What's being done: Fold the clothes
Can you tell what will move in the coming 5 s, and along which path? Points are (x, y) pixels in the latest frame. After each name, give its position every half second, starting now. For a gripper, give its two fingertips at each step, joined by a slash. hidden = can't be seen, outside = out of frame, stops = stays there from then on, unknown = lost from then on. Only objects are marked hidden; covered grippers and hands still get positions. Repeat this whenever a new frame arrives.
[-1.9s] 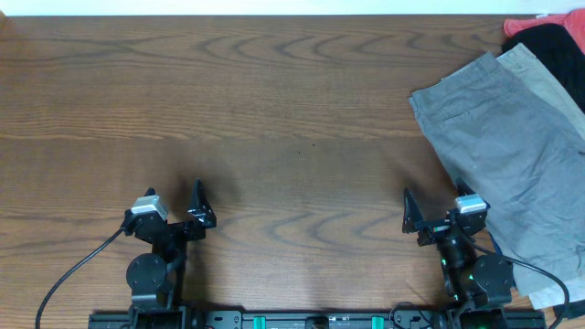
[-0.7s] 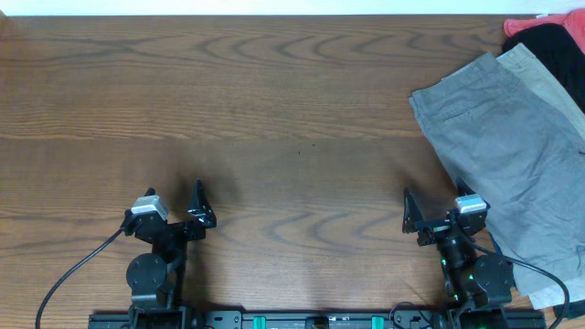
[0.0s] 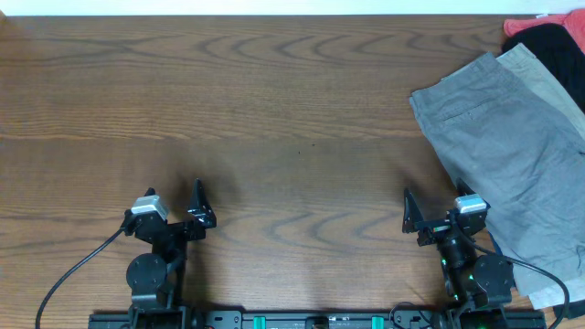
gray shorts: (519, 163) (519, 163) (519, 163) (519, 163) (519, 163) (519, 163) (519, 163) (519, 163) (514, 165) (509, 168) (505, 170)
robot's right gripper: (407, 189)/(455, 179) (407, 189)/(454, 179) (379, 211)/(400, 197) (393, 209)/(409, 185) (398, 152)/(440, 148) (416, 98)/(466, 96) (404, 114)/(442, 106) (403, 112)/(432, 103) (427, 109)/(432, 107) (433, 97)/(433, 97) (396, 56)/(396, 56)

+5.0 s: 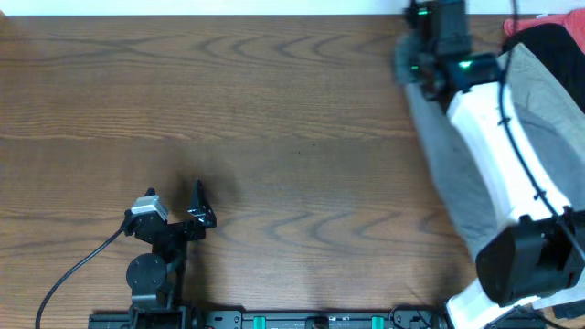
gray shorts: (505, 170) (381, 177) (349, 181) (337, 183) stops
robot's left gripper: (155, 189)/(198, 181) (155, 189)/(198, 181) (155, 189)/(198, 181) (155, 189)/(198, 181) (155, 189)/(198, 181) (155, 189)/(198, 181) (201, 190)/(226, 187) (209, 185)/(236, 192) (192, 169)/(232, 162) (190, 166)/(228, 158) (195, 179)/(230, 171)
robot's right gripper: (396, 56)/(396, 56) (255, 141)/(255, 141) (236, 180)/(271, 155) (376, 142)/(429, 137) (465, 121)/(519, 139) stops

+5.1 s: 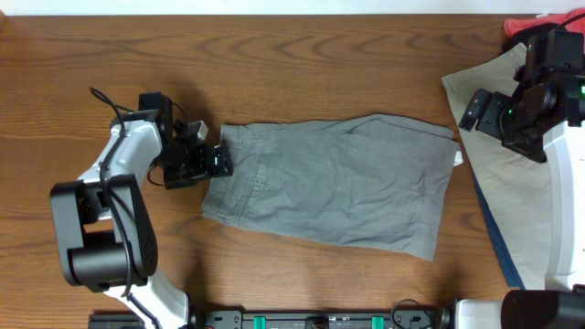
gray shorts: (337, 183) (339, 183) (343, 183) (310, 181) (275, 175) (274, 170) (293, 174) (304, 176) stops
robot's left gripper: (197, 181)/(231, 174) (214, 180)/(246, 175) (233, 185)/(237, 185) (194, 193)/(195, 193) (173, 157)/(174, 157) (201, 153)/(202, 153) (263, 156)/(264, 156) (301, 162)/(303, 163) (305, 173)/(306, 173) (300, 177)/(326, 181) (307, 177)/(335, 182)

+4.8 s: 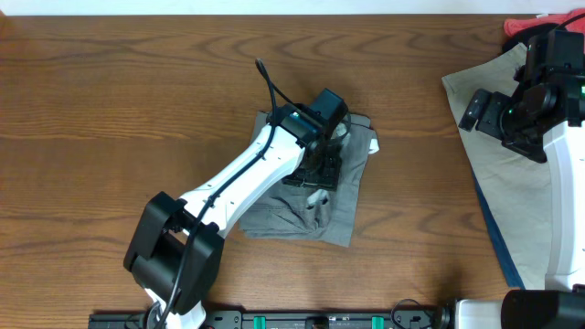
robot's left gripper: (306, 181)/(333, 185) (312, 171)/(334, 175) (334, 194)/(334, 194) (351, 220)/(352, 220) (352, 171)/(353, 171) (350, 144)/(351, 144) (350, 146)/(354, 147) (320, 119)/(363, 127) (198, 130)/(241, 122) (223, 173)/(256, 164) (253, 177)/(267, 174)

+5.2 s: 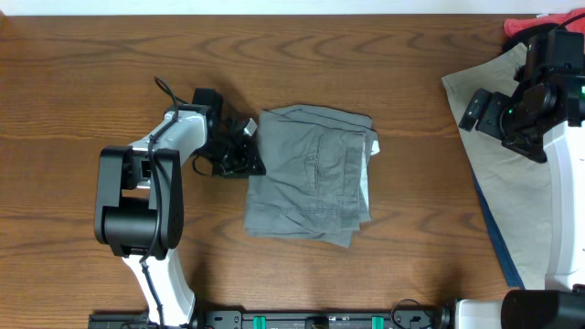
gray shorts: (309, 175) (273, 133) (142, 97) (149, 85) (156, 66) (138, 67) (122, 69) (131, 57) stops
robot's left gripper: (259, 173)/(265, 172) (222, 124)/(223, 124) (114, 134)/(115, 131) (142, 122)/(142, 121) (152, 88)/(153, 87) (128, 107)/(128, 106) (110, 109)/(110, 108) (132, 91)/(132, 88) (133, 92)/(134, 89) (138, 93)/(143, 77) (116, 107)/(131, 77)

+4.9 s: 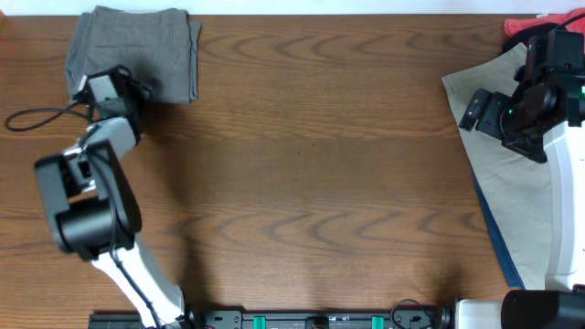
robot's left gripper: (123, 109)/(135, 82) (111, 137)/(135, 100) (128, 192)/(161, 156) (140, 219)/(173, 183) (145, 218)/(180, 186) (153, 222)/(194, 202) (152, 211)/(195, 196) (153, 193)/(197, 183) (143, 193)/(185, 180) (139, 193)/(183, 180) (138, 192)/(184, 181)

